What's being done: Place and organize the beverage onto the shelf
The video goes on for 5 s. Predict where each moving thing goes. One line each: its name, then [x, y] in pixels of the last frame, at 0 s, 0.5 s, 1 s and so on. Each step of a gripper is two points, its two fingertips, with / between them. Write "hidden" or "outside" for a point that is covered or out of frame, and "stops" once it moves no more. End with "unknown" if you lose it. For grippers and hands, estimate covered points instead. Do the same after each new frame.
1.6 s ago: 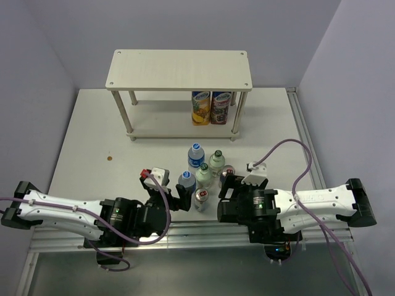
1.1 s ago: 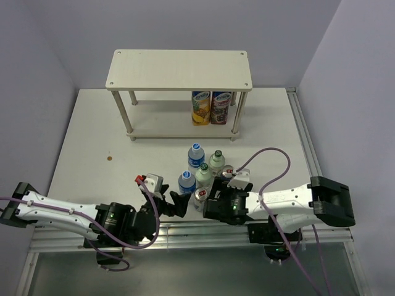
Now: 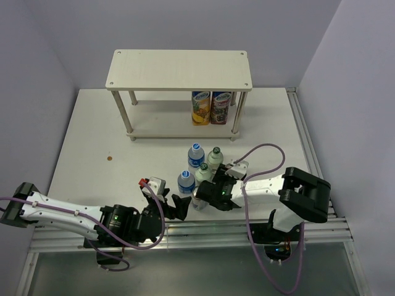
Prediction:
robot's left gripper: [169, 189]/[190, 196] [165, 189]/[187, 196] [158, 182]/[179, 188] [157, 182]/[178, 188] [159, 183]/[180, 190] [161, 184]/[182, 191] [158, 185]/[179, 191] [158, 185]/[178, 190] [158, 185]/[179, 191] [154, 182]/[175, 187] [153, 181]/[175, 186]
robot's right gripper: [223, 168]/[235, 173] [214, 172]/[228, 176] [217, 111]/[235, 118] [206, 85]/[221, 81] [261, 30]/[279, 36] [224, 51]/[239, 54] [223, 52]/[237, 54] [213, 63]/[236, 64] [209, 70]/[235, 70] [216, 149]/[240, 146] [203, 204]/[221, 194]

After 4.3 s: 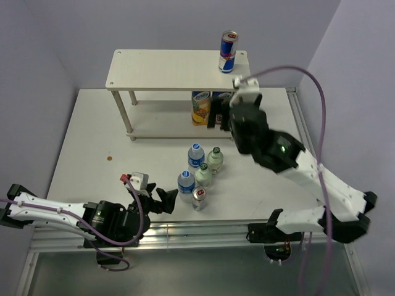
silver drink can: [199, 199] [199, 199] [199, 199] [201, 196] [203, 194] [205, 186] [203, 145] [199, 94] hidden hidden [211, 57]
robot's right gripper: [212, 108]/[239, 106] [206, 191]/[226, 183] [198, 213]/[216, 203] [193, 202]/[211, 194] [189, 197]/[206, 190] [195, 194]/[208, 189] [193, 143]/[209, 140] [185, 78]/[202, 76] [202, 58]/[218, 58] [199, 58]/[221, 58] [196, 73]/[221, 74]

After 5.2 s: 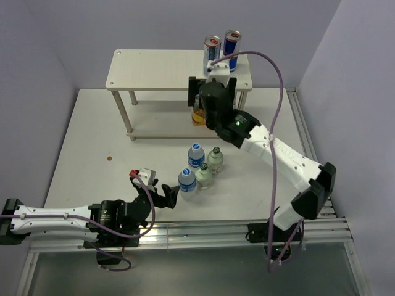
plastic bottle with blue label: [187, 184] [187, 184] [188, 184] [171, 156] [153, 127] [133, 72] hidden [124, 48] stops
robot's left gripper: [158, 179]/[178, 186] [169, 183]/[189, 193] [177, 182]/[198, 190] [182, 172]/[192, 175] [170, 150]/[184, 153] [123, 72]/[140, 69] [122, 51]/[138, 49] [116, 49]/[138, 46] [113, 53]/[140, 48] [117, 113]/[142, 109] [161, 158]/[180, 160]
robot's right gripper: [195, 89]/[221, 89] [202, 136]/[227, 135] [220, 150]/[244, 151] [223, 155]/[246, 156] [222, 157]/[245, 158] [222, 159]/[245, 160] [225, 162]/[247, 163] [225, 164]/[247, 165] [226, 166]/[247, 167] stops

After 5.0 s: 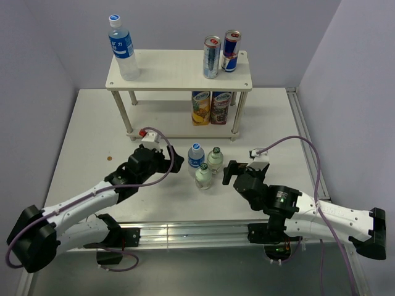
plastic bottle with blue label: [196, 160] [196, 160] [196, 159] [196, 155] [185, 132] [158, 78] [157, 62] [160, 54] [153, 49] [152, 46] [149, 43]
glass bottle with green cap: [204, 176] [205, 176] [209, 178] stops
robot's left gripper: [164, 157]/[183, 159] [179, 162]/[197, 167] [185, 164]/[204, 169] [188, 157]/[205, 161] [185, 154]/[196, 157] [159, 85]/[175, 84] [152, 65]/[169, 64] [153, 55]/[169, 54] [140, 52]/[156, 50] [137, 56]/[160, 53] [135, 73]/[161, 69]

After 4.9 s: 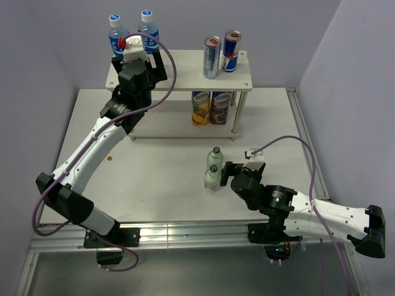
robot's left gripper: [133, 67]/[158, 62] [146, 107]/[172, 106] [184, 170]/[199, 184] [198, 184]/[213, 199] [202, 177]/[220, 187] [209, 171]/[227, 179] [196, 170]/[211, 174] [164, 149]/[181, 150] [143, 120]/[159, 118] [137, 115]/[152, 112] [136, 113]/[150, 110]
robot's right gripper: [222, 170]/[244, 170] [223, 169]/[244, 169] [227, 165]/[248, 168] stops

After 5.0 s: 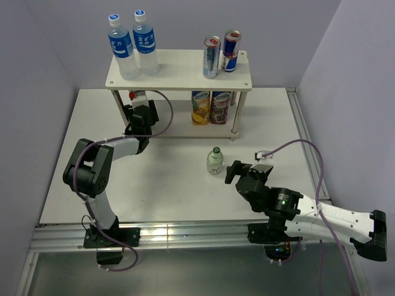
glass bottle with green cap: [215, 161] [215, 161] [215, 161] [215, 161] [215, 161] [215, 160] [218, 152] [219, 147] [219, 147] hidden hidden
robot's left gripper: [136, 112]/[150, 109] [136, 110]/[151, 106] [136, 110]/[155, 106] [135, 126]/[156, 120] [176, 164]/[195, 171] [211, 171]/[230, 180] [216, 162]/[236, 169] [210, 154]/[230, 157] [209, 146]/[229, 149] [210, 141]/[224, 142] [189, 153]/[204, 155]

